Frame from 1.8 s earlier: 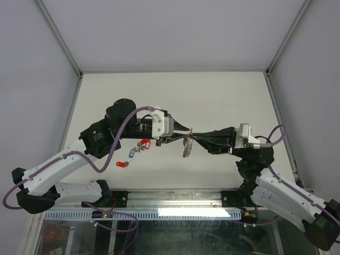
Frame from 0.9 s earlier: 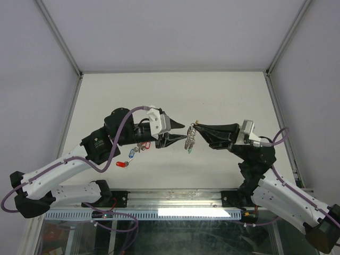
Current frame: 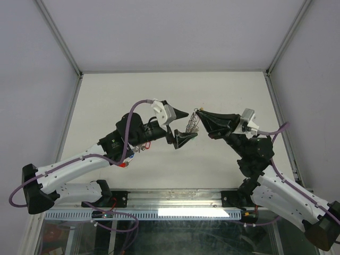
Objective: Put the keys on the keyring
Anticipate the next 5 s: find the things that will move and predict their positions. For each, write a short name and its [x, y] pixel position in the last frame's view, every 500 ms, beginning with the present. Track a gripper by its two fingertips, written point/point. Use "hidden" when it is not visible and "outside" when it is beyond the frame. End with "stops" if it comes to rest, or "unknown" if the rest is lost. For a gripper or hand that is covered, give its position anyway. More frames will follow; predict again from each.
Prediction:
robot's left gripper: [189, 115]/[197, 133] [193, 118]/[197, 123] [195, 120]/[196, 122] [193, 124]/[194, 126] [192, 124]/[193, 125] [192, 121]/[193, 122] stops
robot's right gripper: [197, 110]/[197, 110] [197, 108]/[197, 108] [197, 108]/[198, 108] [208, 107]/[214, 101] [198, 122]/[203, 113] [193, 117]/[197, 109] [193, 115]/[196, 110] [192, 118]/[193, 114] stops

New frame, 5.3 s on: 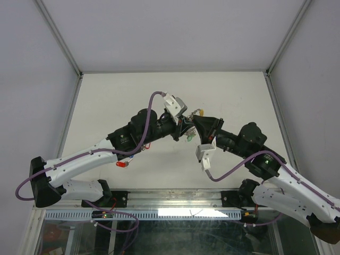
robot's right gripper: [192, 119]/[193, 116] [192, 116]/[192, 116] [195, 115]/[195, 115] [195, 114]/[195, 114] [198, 114]/[198, 114] [197, 115]/[198, 114] [196, 115]/[197, 114] [194, 116]/[198, 111] [192, 119]/[195, 113] [191, 119]/[194, 114] [192, 117]/[193, 116]

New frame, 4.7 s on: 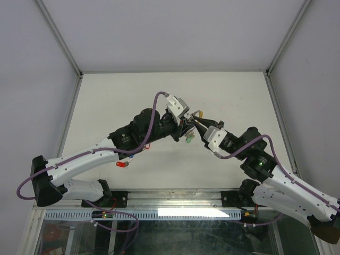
large metal keyring with attached keys: [192, 122] [193, 123] [193, 123] [192, 123] [192, 123] [192, 123] [192, 123] [191, 123] [192, 124] [192, 129] [186, 140]
robot's left gripper: [193, 123]/[194, 124] [194, 124]/[195, 125] [194, 123]/[195, 125] [193, 123]/[194, 125] [192, 124]/[194, 125] [192, 124]/[194, 125] [193, 123]/[194, 125] [192, 123]/[194, 124] [188, 119]/[192, 127] [186, 122]/[188, 129] [185, 130]/[186, 137]
robot's right gripper: [191, 118]/[193, 116] [194, 116]/[194, 116] [196, 115]/[196, 115] [197, 116]/[197, 116] [196, 116]/[197, 115] [195, 116]/[196, 115] [195, 115]/[195, 115] [194, 114]/[194, 114] [197, 113]/[197, 113] [191, 125]/[191, 125] [188, 132]/[188, 132]

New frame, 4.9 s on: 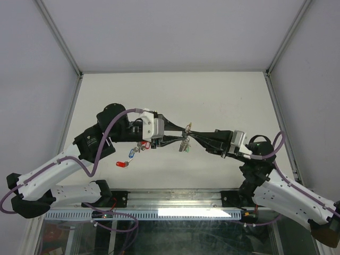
large metal keyring with attached keys: [186, 139] [183, 146] [182, 145] [183, 145] [183, 145] [184, 143] [185, 131] [186, 131] [185, 134] stops
robot's left gripper: [186, 130]/[186, 137] [186, 131]/[186, 137] [187, 133]/[187, 137] [186, 136]/[186, 137] [187, 136]/[187, 137] [187, 130]/[187, 136] [160, 97]/[164, 102] [146, 109]/[154, 111] [133, 131]/[143, 131] [132, 140]/[139, 144] [132, 145]/[137, 148]
robot's right gripper: [188, 131]/[188, 131] [186, 135]/[186, 135] [185, 136]/[185, 136] [185, 136]/[185, 136] [186, 137]/[186, 136] [186, 134]/[186, 134] [188, 120]/[188, 120] [189, 119]/[189, 119] [188, 124]/[188, 124] stops

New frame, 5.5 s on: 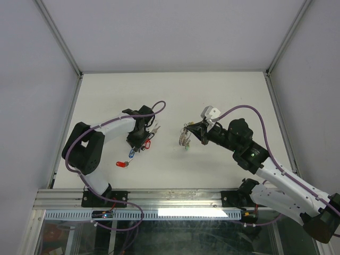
large metal keyring with attached keys: [185, 135] [185, 135] [185, 134] [184, 136] [180, 135] [181, 135] [180, 135] [180, 132] [179, 132] stops
key with blue tag: [133, 152] [134, 151] [134, 149] hidden [164, 127] [172, 124] stops
robot's left gripper: [134, 148]/[137, 150] [135, 149]/[135, 150] [135, 146]/[136, 146] [147, 128]/[147, 128] [162, 122]/[163, 122] [174, 120]/[174, 121] [175, 122]/[175, 123] [176, 124]/[176, 125] [176, 124]/[176, 125] [176, 122]/[176, 123] [176, 121]/[176, 121]
robot's right gripper: [187, 126]/[187, 126] [186, 126]/[186, 126] [189, 126]/[189, 126] [186, 126]/[186, 126] [181, 125]/[181, 125] [183, 125]/[183, 125] [182, 124]/[182, 124] [181, 120]/[181, 120] [180, 121]/[180, 121] stops

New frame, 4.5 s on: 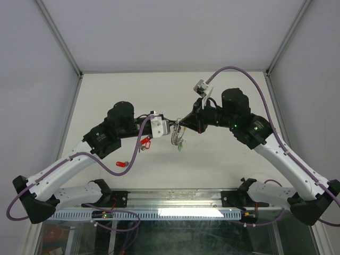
large metal keyring with attached keys: [177, 133] [177, 133] [177, 134] [177, 134] [176, 132] [176, 130] [176, 126] [176, 119] [178, 116] [179, 119] [178, 122]
key with blue tag: [175, 124] [175, 124] [174, 123] [174, 123] hidden hidden hidden hidden [174, 111] [177, 114] [177, 116]
robot's left gripper: [176, 122]/[176, 123] [176, 121]/[176, 121] [175, 120]/[175, 121] [175, 119]/[175, 119] [174, 119]/[174, 120] [174, 119]/[174, 119] [173, 116]/[173, 117] [173, 104]/[174, 105] [179, 98]/[180, 99] [182, 101]/[182, 101] [184, 105]/[184, 105]
robot's right gripper: [180, 122]/[180, 122] [179, 123]/[179, 123] [179, 125]/[179, 125] [178, 125]/[178, 125] [177, 126]/[177, 126] [177, 125]/[179, 123] [185, 121]/[190, 116] [186, 121]/[190, 117] [190, 117]/[196, 109] [187, 117]/[190, 111] [183, 116]/[185, 112]

